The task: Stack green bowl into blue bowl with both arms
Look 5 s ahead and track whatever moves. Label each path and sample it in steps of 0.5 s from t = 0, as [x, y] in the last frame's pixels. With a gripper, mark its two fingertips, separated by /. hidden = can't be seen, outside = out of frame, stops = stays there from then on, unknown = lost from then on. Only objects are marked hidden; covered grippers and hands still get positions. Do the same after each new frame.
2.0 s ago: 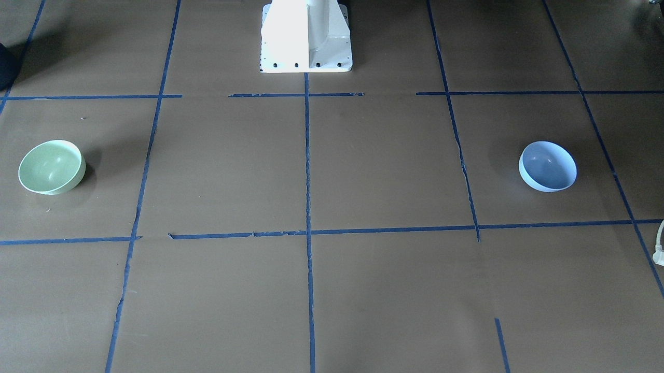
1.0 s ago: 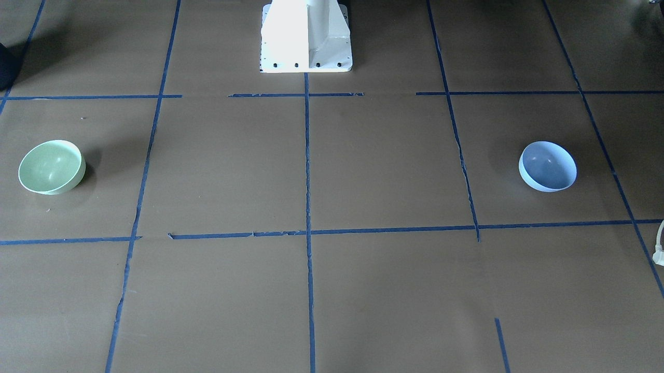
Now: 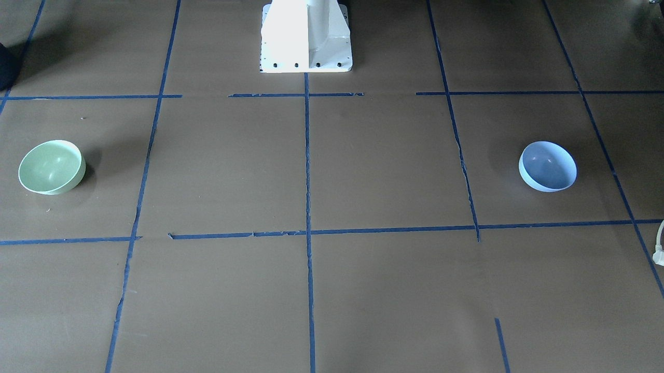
blue bowl: [548, 167] [548, 167] [548, 167] [548, 167] [548, 167] [548, 167] [512, 166] [475, 165] [435, 165] [380, 167] [325, 169]
robot's left gripper: outside [648, 145]/[618, 145] [597, 151]/[569, 151] [582, 157]/[554, 158] [576, 162]/[551, 163] [558, 165]/[549, 165] [547, 157]/[546, 157] [494, 161]/[492, 161] [374, 164]/[372, 164] [332, 164]/[331, 164] [342, 164]/[326, 166]

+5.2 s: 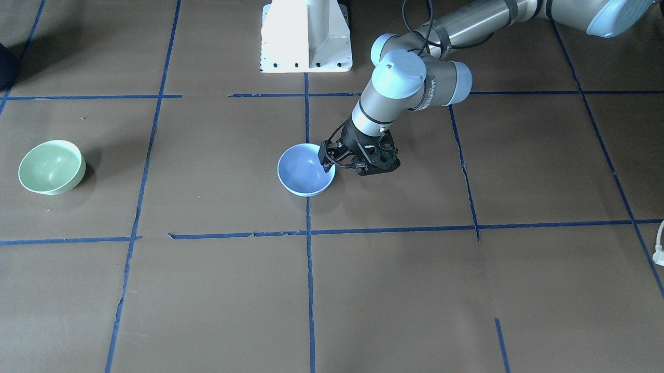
green bowl: [52, 167] [52, 167] [52, 167] [52, 167] [75, 168] [111, 170] [147, 171] [197, 167] [258, 157] [300, 151] [303, 151]
robot's left gripper: [350, 166]/[327, 168] [401, 151]/[367, 157] [454, 128]/[419, 132] [466, 121]/[431, 125] [471, 118]/[436, 122] [476, 119]/[442, 124] [511, 132]/[476, 137] [578, 145]/[539, 146] [624, 156]/[583, 155] [660, 162]/[618, 161] [662, 163]/[620, 162]
robot's right gripper: outside outside [25, 156]/outside [47, 160]/[16, 164] [44, 164]/[33, 166] [48, 162]/[46, 162] [102, 176]/[100, 176] [185, 175]/[184, 175] [257, 166]/[255, 166] [278, 155]/[277, 155] [281, 153]/[280, 153]

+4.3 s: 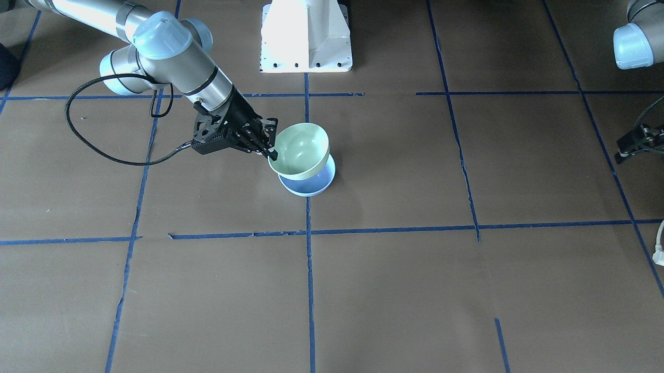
green bowl: [299, 151] [302, 151] [304, 150] [306, 162] [306, 168] stops
robot's left gripper: [654, 161]/[613, 160] [662, 163]/[620, 162] [663, 163]/[621, 162] outside/[623, 161] outside/[624, 161] outside/[628, 158] outside/[654, 158] outside outside/[663, 127] stops
robot's right gripper: [275, 157]/[273, 158] [281, 153]/[279, 153] [282, 155]/[280, 155] [285, 161]/[278, 162] [292, 158]/[262, 165] [247, 172]/[213, 177] [139, 193]/[97, 203] [14, 204]/outside outside outside outside

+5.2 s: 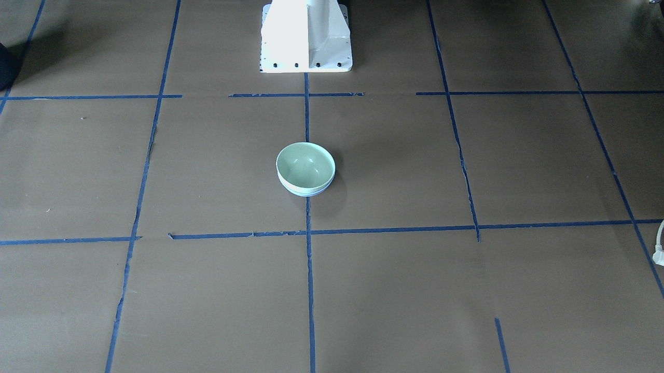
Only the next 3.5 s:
robot's left gripper: outside outside/[663, 123] outside outside stops

